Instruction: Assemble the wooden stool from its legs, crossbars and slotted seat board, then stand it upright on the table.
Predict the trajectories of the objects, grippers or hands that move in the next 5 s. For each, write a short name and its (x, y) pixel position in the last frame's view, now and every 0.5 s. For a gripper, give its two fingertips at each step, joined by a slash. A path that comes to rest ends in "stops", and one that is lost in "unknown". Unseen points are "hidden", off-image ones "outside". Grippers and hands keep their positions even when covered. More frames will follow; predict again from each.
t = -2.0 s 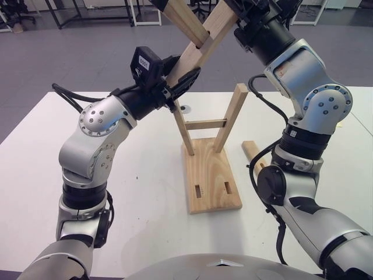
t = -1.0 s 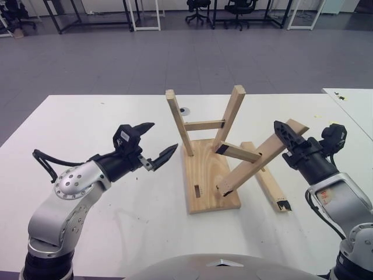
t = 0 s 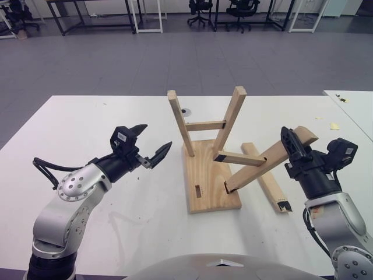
slotted wooden seat board: (210, 174) (212, 174) (217, 171) (218, 169) (218, 167) (218, 167) (218, 167) (218, 167) (218, 167) (218, 167) (215, 167)
wooden leg: (270, 160) (265, 158) (263, 156) (262, 153) (262, 150) (263, 149) (263, 149) (263, 149) (263, 149) (263, 149) (258, 151)
wooden crossbar: (240, 159) (231, 160) (229, 164) (229, 164) (230, 161) (231, 160) (231, 160) (231, 160) (231, 160) (231, 160) (225, 161)
wooden leg: (266, 176) (266, 176) (266, 176) (266, 176) (266, 176) (266, 176) (258, 153) (239, 94) (219, 35) (184, 21) (144, 61)
wooden leg: (230, 119) (230, 119) (232, 116) (232, 113) (230, 112) stops
left gripper: (147, 125)/(172, 142) (148, 125)/(173, 142) (153, 125)/(177, 143) (155, 124)/(180, 142) (155, 122)/(180, 139) (155, 119)/(179, 136) (155, 101)/(179, 115) (154, 55)/(177, 63) (153, 9)/(175, 10) (124, 0)/(145, 0) (103, 39)/(119, 39)
right gripper: (283, 127)/(296, 129) (273, 124)/(286, 127) (264, 125)/(278, 125) (258, 115)/(277, 112) (263, 117)/(290, 112) (269, 152)/(293, 150) (251, 159)/(269, 153) (236, 109)/(255, 94) (220, 59)/(242, 35) (247, 48)/(275, 23) (271, 99)/(298, 77)

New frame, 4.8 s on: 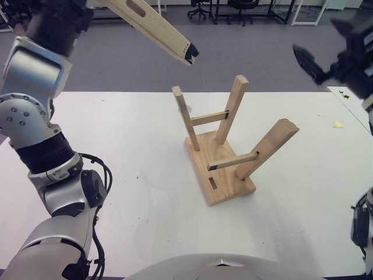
slotted wooden seat board: (218, 167) (210, 167) (202, 169) (199, 168) (196, 167) (191, 164) (188, 161) (191, 159) (205, 151) (210, 150) (212, 149)
wooden leg: (263, 149) (251, 155) (235, 166) (229, 165) (223, 164) (213, 160) (207, 155) (215, 152) (234, 139) (243, 139) (245, 138)
wooden crossbar: (231, 160) (216, 162) (200, 166) (195, 164) (190, 162) (181, 156) (176, 152) (184, 151) (205, 141) (211, 139) (214, 138)
wooden leg: (139, 15) (152, 129) (139, 156) (143, 154) (147, 152) (145, 147) (145, 142) (155, 142) (177, 136) (188, 134) (189, 132)
wooden leg: (185, 120) (182, 117) (184, 115) (182, 114) (181, 113) (175, 110) (172, 108) (173, 108) (184, 103) (193, 101) (195, 99)
wooden leg: (229, 111) (229, 113) (232, 118) (230, 119) (227, 119) (221, 117) (216, 114) (217, 112) (228, 104) (236, 104) (240, 101)
wooden crossbar: (208, 119) (206, 119) (207, 121) (205, 120) (203, 119) (198, 117) (193, 115) (195, 113) (206, 107) (214, 106) (217, 103)
left gripper: (82, 0)/(100, 0) (134, 97)/(147, 97) (115, 134)/(125, 130) (120, 130)/(131, 127) (125, 127)/(137, 125) (125, 122)/(138, 120) (127, 117)/(140, 114) (140, 117)/(152, 114) (163, 111)/(174, 108) (177, 108)/(188, 107) (174, 113)/(198, 112)
right gripper: (293, 45)/(331, 20) (238, 179)/(248, 162) (229, 182)/(231, 153) (230, 174)/(237, 150) (231, 167)/(243, 147) (233, 160)/(247, 142) (234, 152)/(249, 135) (233, 141)/(247, 121) (235, 33)/(274, 12) (201, 133)/(219, 117) (204, 128)/(221, 106)

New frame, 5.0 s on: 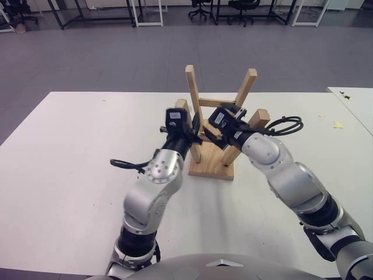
slotted wooden seat board: (212, 149) (213, 149) (219, 149) (218, 148) (212, 155) (205, 162) (201, 166) (206, 169) (204, 171) (204, 177) (203, 182)
wooden leg: (245, 138) (247, 138) (256, 138) (252, 137) (232, 149) (213, 161) (200, 169) (254, 155) (250, 160) (236, 158) (221, 155)
wooden crossbar: (214, 138) (216, 139) (226, 140) (223, 140) (207, 146) (190, 151) (180, 155) (237, 139) (235, 142) (230, 146) (226, 150)
wooden leg: (189, 132) (190, 130) (198, 132) (196, 133) (183, 134) (171, 135) (161, 135) (175, 164) (171, 166) (173, 160) (175, 154)
wooden leg: (195, 99) (196, 101) (199, 102) (198, 99) (202, 104) (205, 108) (206, 108) (173, 123) (172, 124) (171, 130) (171, 135)
wooden leg: (240, 101) (239, 103) (242, 102) (242, 101) (244, 113) (246, 125) (248, 131) (231, 117) (231, 121) (232, 129) (234, 136)
wooden crossbar: (217, 103) (217, 105) (221, 105) (220, 104) (222, 112) (223, 120) (224, 124) (175, 140) (173, 142) hidden hidden
left gripper: (174, 113)/(198, 112) (185, 79)/(206, 84) (199, 53)/(222, 60) (184, 11)/(215, 12) (158, 67)/(183, 73) (132, 123)/(151, 133) (136, 164)/(152, 177) (151, 150)/(164, 162) (149, 173)/(164, 184) (143, 171)/(158, 185) (138, 169)/(152, 185)
right gripper: (204, 128)/(221, 106) (224, 97)/(245, 85) (236, 74)/(258, 67) (255, 47)/(279, 40) (273, 42)/(300, 32) (290, 36)/(322, 24) (256, 123)/(272, 111) (247, 167)/(257, 152) (245, 178)/(259, 162) (250, 182)/(263, 163) (255, 185)/(266, 164)

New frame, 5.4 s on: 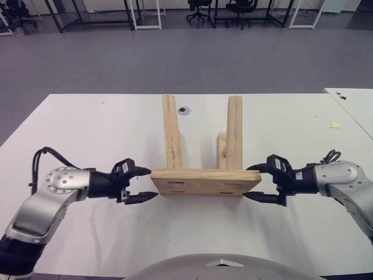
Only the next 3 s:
slotted wooden seat board: (203, 182) (205, 169) (209, 141) (212, 135) (203, 155) (196, 161) (196, 160)
wooden leg: (221, 155) (223, 148) (223, 144) (252, 196) (239, 209) (230, 217) (229, 216)
wooden crossbar: (226, 150) (227, 140) (228, 134) hidden hidden hidden hidden
wooden leg: (175, 154) (175, 147) (174, 143) (161, 190) (153, 198) (147, 202) (147, 201)
wooden leg: (171, 135) (170, 120) (170, 111) hidden hidden hidden hidden
wooden leg: (234, 136) (236, 121) (237, 113) hidden hidden hidden hidden
left gripper: (152, 171)/(159, 194) (156, 158)/(163, 174) (152, 135)/(158, 140) (149, 123)/(154, 119) (150, 135)/(156, 130) (121, 120)/(137, 121) (85, 92)/(112, 99)
right gripper: (242, 194)/(246, 169) (245, 178)/(253, 160) (261, 141)/(268, 136) (278, 128)/(283, 132) (270, 148)/(273, 157) (273, 140)/(285, 148) (286, 122)/(314, 123)

